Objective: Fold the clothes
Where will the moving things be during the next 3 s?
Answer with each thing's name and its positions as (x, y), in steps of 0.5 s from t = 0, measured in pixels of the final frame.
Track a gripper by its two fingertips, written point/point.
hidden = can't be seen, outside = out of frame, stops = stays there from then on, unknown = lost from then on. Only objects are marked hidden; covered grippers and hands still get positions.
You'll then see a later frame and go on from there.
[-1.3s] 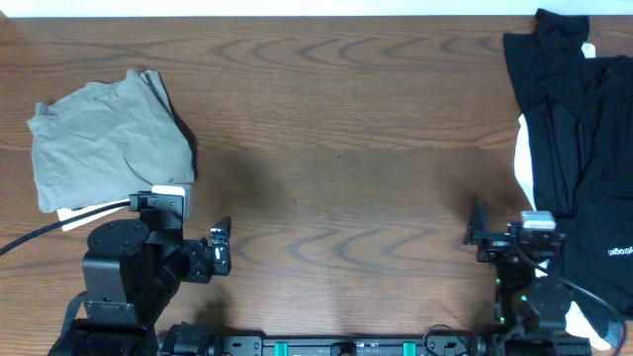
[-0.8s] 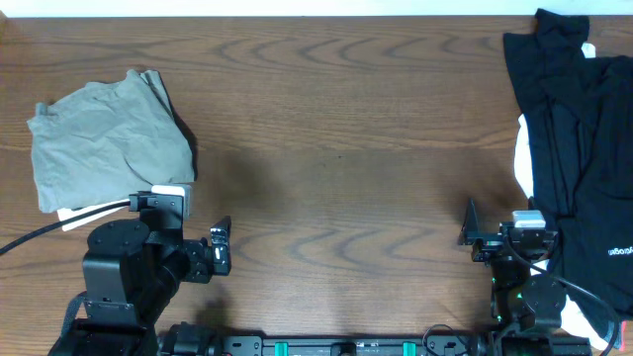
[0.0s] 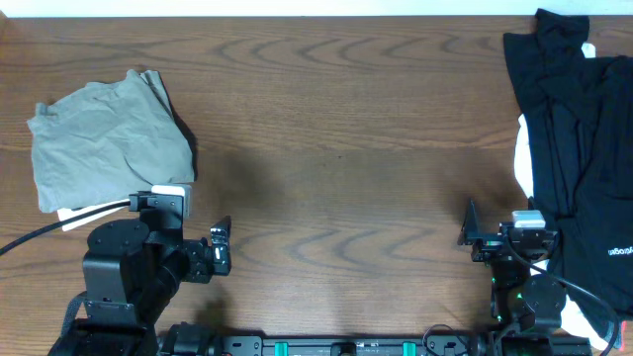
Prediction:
robot's left gripper: (171, 213)/(230, 218) (169, 223)/(228, 230) (186, 236)/(239, 241) (184, 203)/(236, 206) stops

